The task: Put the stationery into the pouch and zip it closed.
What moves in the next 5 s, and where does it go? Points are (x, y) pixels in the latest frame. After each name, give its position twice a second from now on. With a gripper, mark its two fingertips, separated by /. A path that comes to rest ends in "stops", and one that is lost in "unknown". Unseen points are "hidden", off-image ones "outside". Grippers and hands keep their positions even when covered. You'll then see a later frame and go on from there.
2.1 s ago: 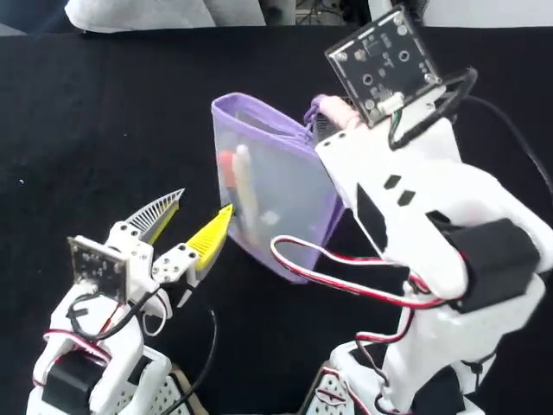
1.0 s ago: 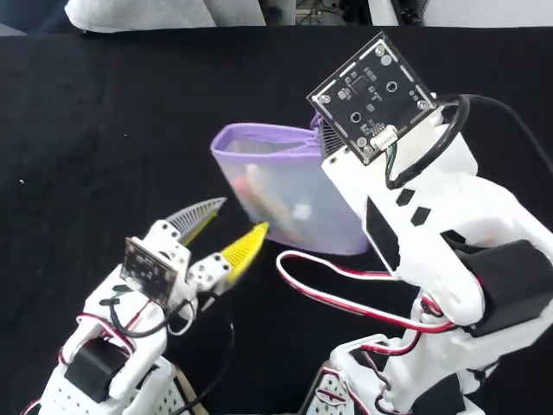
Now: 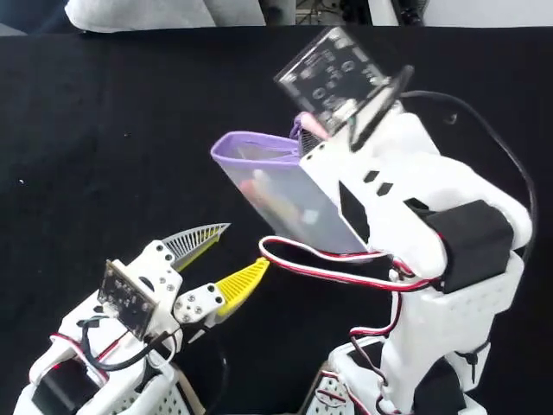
purple-trimmed mesh stationery pouch: (298, 195) (278, 208) (262, 250) (255, 276) (249, 264) (233, 266) (211, 269) (207, 266) (202, 263) (200, 258) (194, 246)
left gripper: (231, 224)/(270, 259) (216, 197)/(260, 221) (200, 174)/(242, 197) (181, 163)/(223, 182) (165, 170)/(213, 183) (182, 218)/(229, 248) (186, 263)/(231, 303) (160, 258)/(210, 290) (135, 253)/(189, 278) (177, 229)/(208, 246) (178, 227)/(188, 230)
right gripper: (303, 125)/(314, 118) (290, 142)/(301, 135) (261, 188)/(270, 179) (244, 202)/(252, 191) (246, 172)/(255, 165) (222, 173)/(231, 165) (197, 178)/(206, 170) (198, 181)/(208, 172) (200, 183)/(209, 175) (210, 182)/(219, 173) (227, 167)/(237, 159)

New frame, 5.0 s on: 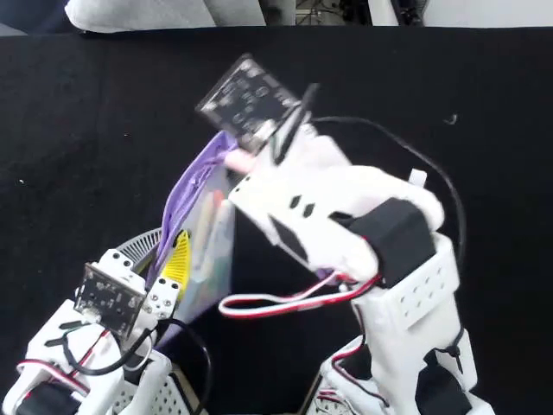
purple-trimmed mesh stationery pouch: (194, 246) (205, 246) (201, 240) (193, 232) (186, 225) (186, 224) (193, 229) (199, 234) (206, 239) (212, 245) (212, 245)
left gripper: (178, 227)/(188, 230) (191, 243)/(203, 247) (184, 244)/(196, 248) (172, 241)/(184, 243) (160, 238)/(173, 239) (160, 238)/(173, 240) (166, 241)/(179, 244) (173, 245)/(186, 249) (181, 251)/(194, 255) (189, 256)/(202, 261) (189, 255)/(201, 260)
right gripper: (227, 167)/(237, 159) (250, 154)/(259, 146) (274, 140)/(283, 132) (297, 125)/(307, 118) (320, 110)/(330, 103) (340, 116)/(352, 107) (319, 134)/(348, 103) (296, 155)/(342, 95) (307, 157)/(349, 92) (318, 160)/(355, 89) (311, 143)/(326, 112)

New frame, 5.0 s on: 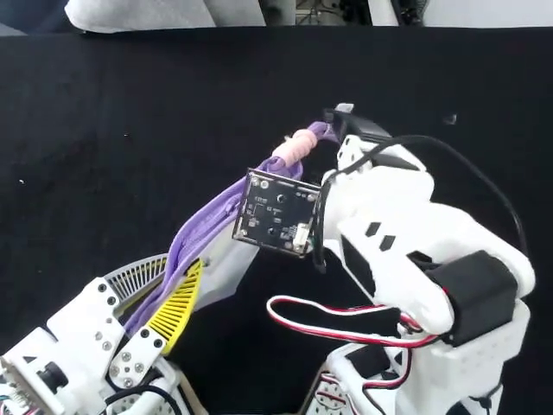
purple-trimmed mesh stationery pouch: (212, 245) (213, 246) (218, 250) (223, 253) (216, 246) (210, 241) (211, 238) (211, 236) (214, 233) (220, 230) (226, 226)
left gripper: (189, 255)/(201, 260) (191, 256)/(204, 261) (196, 254)/(208, 261) (200, 255)/(211, 262) (189, 257)/(201, 264) (181, 258)/(194, 264) (180, 256)/(194, 261) (180, 253)/(195, 258) (182, 249)/(198, 255) (188, 244)/(203, 249) (195, 238)/(209, 243)
right gripper: (311, 143)/(326, 112) (306, 132)/(313, 112) (321, 154)/(329, 143) (348, 155)/(355, 145) (362, 155)/(370, 145) (371, 156)/(386, 141) (357, 164)/(413, 123) (343, 172)/(439, 104) (335, 183)/(450, 101) (334, 196)/(439, 121) (332, 209)/(429, 142)

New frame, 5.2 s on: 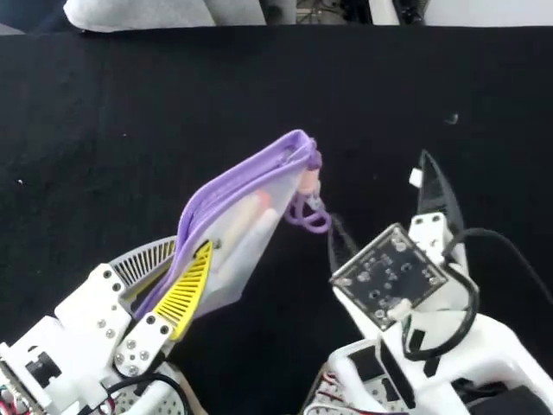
purple-trimmed mesh stationery pouch: (228, 225) (222, 222) (215, 219) (211, 218) (209, 220) (207, 221) (214, 227) (227, 235) (226, 236) (221, 222) (223, 195)
left gripper: (197, 236)/(212, 241) (190, 238)/(205, 243) (183, 240)/(199, 245) (178, 242)/(194, 246) (175, 243)/(191, 247) (172, 244)/(189, 249) (178, 245)/(194, 250) (190, 246)/(205, 252) (187, 248)/(202, 254) (186, 234)/(200, 240) (202, 195)/(213, 199)
right gripper: (332, 214)/(424, 150) (309, 198)/(394, 141) (285, 183)/(363, 132) (271, 172)/(336, 130) (271, 169)/(315, 139) (271, 165)/(294, 147) (295, 155)/(310, 141) (336, 147)/(350, 128) (372, 149)/(385, 133) (383, 149)/(419, 134) (365, 143)/(458, 116)

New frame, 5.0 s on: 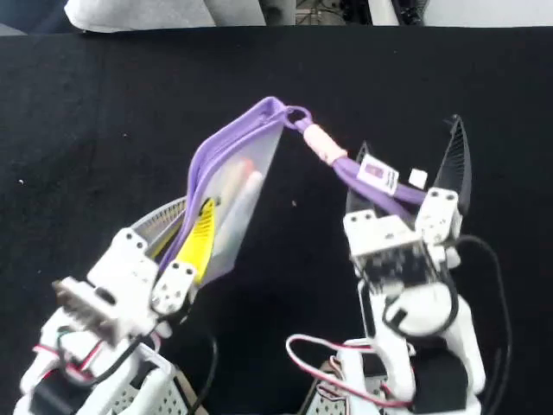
purple-trimmed mesh stationery pouch: (223, 195) (215, 186) (268, 198) (297, 203) stops
left gripper: (202, 195)/(213, 199) (203, 183)/(212, 187) (207, 197)/(237, 212) (186, 200)/(222, 212) (170, 201)/(207, 205) (167, 201)/(204, 203) (167, 201)/(204, 204) (168, 201)/(205, 204) (169, 193)/(205, 196) (162, 200)/(191, 202) (149, 219)/(165, 220)
right gripper: (365, 143)/(458, 116) (369, 179)/(501, 154) (407, 183)/(543, 172) (375, 196)/(472, 176) (344, 213)/(421, 185) (358, 216)/(408, 199) (383, 224)/(418, 212) (394, 230)/(443, 200) (417, 212)/(486, 193) (411, 209)/(479, 204) (374, 227)/(434, 220)

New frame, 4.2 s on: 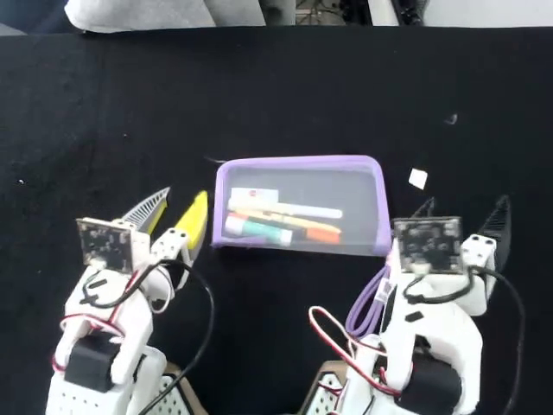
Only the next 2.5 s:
left gripper: (169, 188)/(206, 191) (156, 207)/(180, 209) (143, 227)/(155, 227) (132, 240)/(139, 239) (122, 247)/(129, 247) (113, 254)/(119, 255)
right gripper: (433, 198)/(506, 195) (396, 216)/(461, 211) (359, 234)/(416, 226) (349, 242)/(394, 234) (357, 243)/(388, 238) (366, 244)/(381, 242)

